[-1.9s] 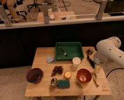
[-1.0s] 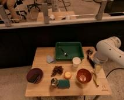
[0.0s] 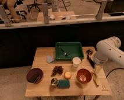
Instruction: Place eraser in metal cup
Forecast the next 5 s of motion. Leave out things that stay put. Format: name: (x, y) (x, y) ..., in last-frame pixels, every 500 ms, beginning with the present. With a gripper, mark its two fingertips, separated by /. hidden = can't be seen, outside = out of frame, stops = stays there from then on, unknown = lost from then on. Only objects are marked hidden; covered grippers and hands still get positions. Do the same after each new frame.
robot's right gripper: (96, 72)/(92, 58) (89, 70)/(83, 56) (76, 72)/(67, 58) (72, 72)/(63, 59) (71, 72)/(62, 60) (62, 69)/(48, 63) (49, 69)/(33, 70) (46, 70)/(30, 73) (45, 68)/(30, 71) (44, 69)/(29, 73) (42, 72)/(27, 74)

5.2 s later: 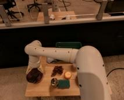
dark whiteboard eraser: (34, 78) (34, 78) (34, 78) (34, 78) (34, 78) (33, 78) (33, 78) (33, 78) (33, 77) (38, 73) (44, 71)
robot's right gripper: (42, 73)/(26, 75) (41, 74)/(26, 77) (41, 76)/(26, 79) (41, 77)/(25, 79) (40, 77)/(25, 79) (38, 78)/(27, 79) (38, 79)/(27, 79) (37, 79)/(28, 80) (36, 79)/(29, 79) (42, 74)/(35, 74) (47, 72)/(39, 72)

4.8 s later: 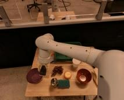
dark whiteboard eraser: (43, 70) (45, 73) (48, 74) (50, 74) (52, 74) (52, 74) (52, 74) (54, 72) (56, 71) (56, 73) (56, 75)
robot's right gripper: (47, 71)/(39, 71) (49, 75)/(41, 75) (54, 78)/(46, 79) (55, 77)/(49, 76) (55, 77)/(48, 76) (56, 76)/(49, 75) (56, 76)/(49, 74) (55, 74)/(49, 72) (58, 75)/(54, 69) (59, 75)/(55, 69) (58, 76)/(54, 70)

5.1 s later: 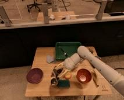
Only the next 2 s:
dark whiteboard eraser: (56, 75) (56, 77) (55, 78) (54, 79) (54, 79)
robot's right gripper: (58, 77)/(54, 71) (59, 79)/(56, 73) (57, 81)/(55, 74) (56, 80)/(53, 74) (56, 81)/(53, 74)

